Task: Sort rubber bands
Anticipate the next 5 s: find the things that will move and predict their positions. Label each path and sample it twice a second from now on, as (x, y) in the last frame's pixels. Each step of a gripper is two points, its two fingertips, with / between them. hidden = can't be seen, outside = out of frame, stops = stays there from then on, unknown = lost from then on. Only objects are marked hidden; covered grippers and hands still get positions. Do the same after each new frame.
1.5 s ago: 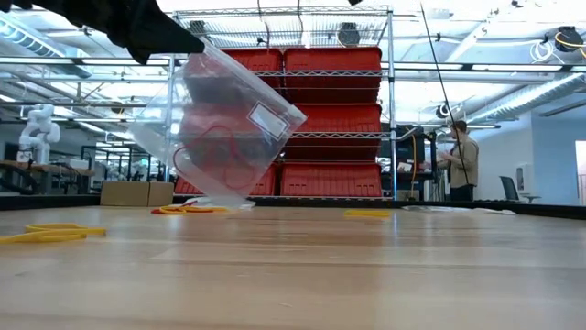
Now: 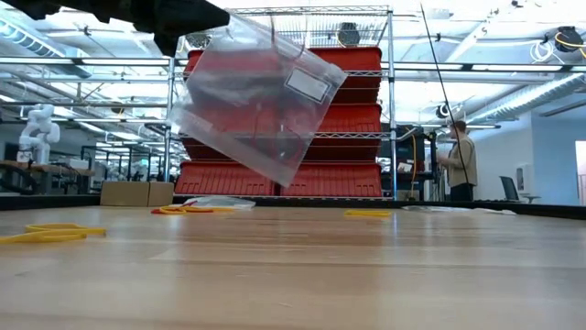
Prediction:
red rubber band: (288, 18) (287, 13) (285, 7) (285, 7) (285, 7) (286, 7) (286, 7) (285, 3) (285, 5) (283, 9) (280, 13)

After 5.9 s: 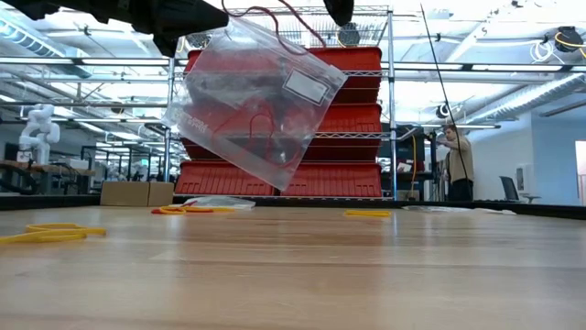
red rubber band: (273, 20) (289, 30) (278, 73) (280, 69) (291, 103) (326, 143) (417, 210) (422, 223) (408, 218) (405, 228) (406, 229)
robot's right gripper: outside (297, 16)/(297, 16) (280, 52)/(280, 52) (282, 35)/(282, 35) (277, 45)/(277, 45) (341, 47)/(341, 47) (390, 155)/(390, 155) (440, 217)/(440, 217) (403, 190)/(406, 196) (391, 221)/(402, 231) (386, 223)/(416, 232)

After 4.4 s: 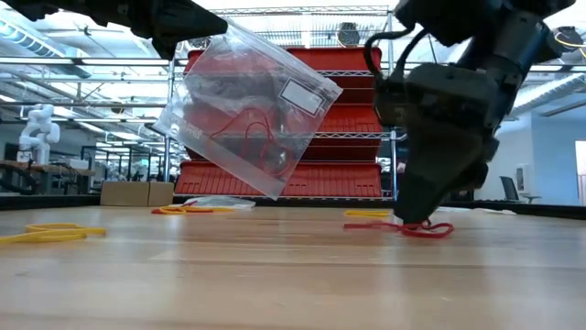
red rubber band: (405, 228) (406, 229) (409, 229) (407, 226) (346, 174) (280, 47) (254, 10) (259, 6) (267, 15) (271, 21) (265, 25)
robot's right gripper: (397, 216)/(406, 229) (390, 219)/(418, 228) (390, 247)/(411, 251) (400, 251)/(400, 251) (328, 145)/(328, 145) (266, 18)/(266, 18) outside outside (268, 1)/(268, 1) (273, 1)/(273, 1) (263, 15)/(263, 15)

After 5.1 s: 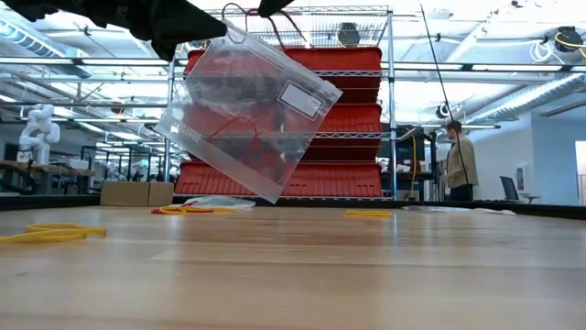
clear plastic zip bag: (250, 109) (250, 109) (250, 109) (250, 109) (250, 108) (251, 107) (252, 102) (253, 101) (240, 111) (202, 115) (181, 95)
red rubber band: (250, 148) (250, 148) (250, 148) (249, 148) (247, 148) (247, 145) (252, 140) (254, 138) (239, 149) (201, 150) (183, 123)
red rubber band: (264, 26) (264, 26) (264, 26) (264, 30) (265, 51) (265, 72) (263, 90) (260, 112) (249, 140) (214, 143) (200, 119)
robot's left gripper: (224, 31)/(224, 31) (224, 30)/(224, 30) (224, 30)/(224, 30) (224, 30)/(224, 30) (224, 29)/(224, 29) (224, 29)/(224, 29) (224, 29)/(224, 29) (224, 28)/(224, 28) (219, 38)/(219, 38) (188, 45)/(188, 45) (166, 26)/(166, 26)
robot's right gripper: (264, 13)/(264, 13) (269, 9)/(269, 9) (269, 8)/(269, 8) (268, 13)/(268, 13) (274, 48)/(274, 48) (255, 64)/(255, 64) (244, 77)/(250, 83) (254, 17)/(264, 35) (381, 40)/(379, 47) (363, 105)/(363, 105) (248, 133)/(251, 137)

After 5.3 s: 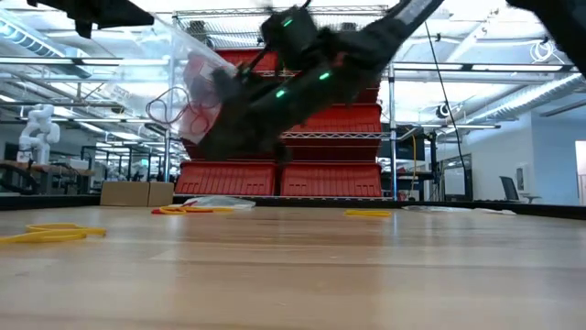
red rubber band: (194, 108) (190, 117) stops
red rubber band: (182, 210) (182, 210) (182, 210) (181, 210) (178, 209) (192, 192) (211, 170) (229, 148) (226, 168) (223, 188) (221, 208)
yellow rubber band: (194, 210) (194, 210) (194, 210) (193, 209) (191, 207) (201, 190) (214, 169) (227, 148) (231, 169) (235, 191) (239, 213)
robot's right gripper: (197, 149)/(207, 157) (181, 182)/(196, 186) (193, 187)/(206, 190) (190, 202)/(204, 205) (186, 200)/(187, 200) (188, 131)/(189, 131) (224, 119)/(224, 119) (229, 124)/(232, 124) (240, 146)/(251, 147) (213, 197)/(224, 192) (217, 197)/(217, 197)

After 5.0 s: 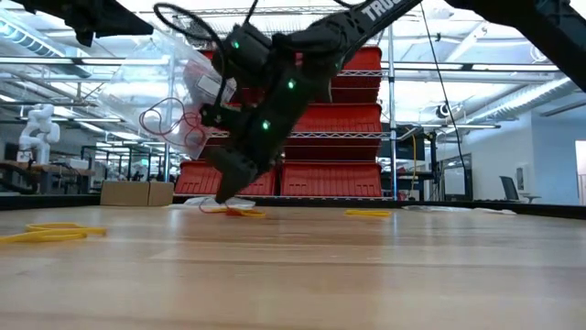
clear plastic zip bag: (168, 93) (168, 93) (170, 94) (185, 93) (205, 70) (207, 70) (207, 68) stops
red rubber band: (173, 122) (172, 123) (173, 125) (181, 125) (198, 102) (200, 103) (200, 101) (200, 98) stops
red rubber band: (191, 121) (190, 122) (190, 124) (199, 123) (217, 98) (219, 99) (221, 97) (221, 95) stops
red rubber band: (221, 208) (179, 156) (177, 64) (201, 13) hidden hidden (221, 1) hidden hidden hidden (236, 3)
yellow rubber band: (239, 213) (212, 205) (216, 214) stops
robot's left gripper: (156, 33)/(156, 33) (156, 34)/(156, 34) (158, 37)/(158, 37) (170, 30)/(170, 30) outside outside outside stops
robot's right gripper: (217, 197)/(217, 197) (189, 120)/(189, 120) (187, 30)/(187, 30) outside outside outside outside outside outside outside outside

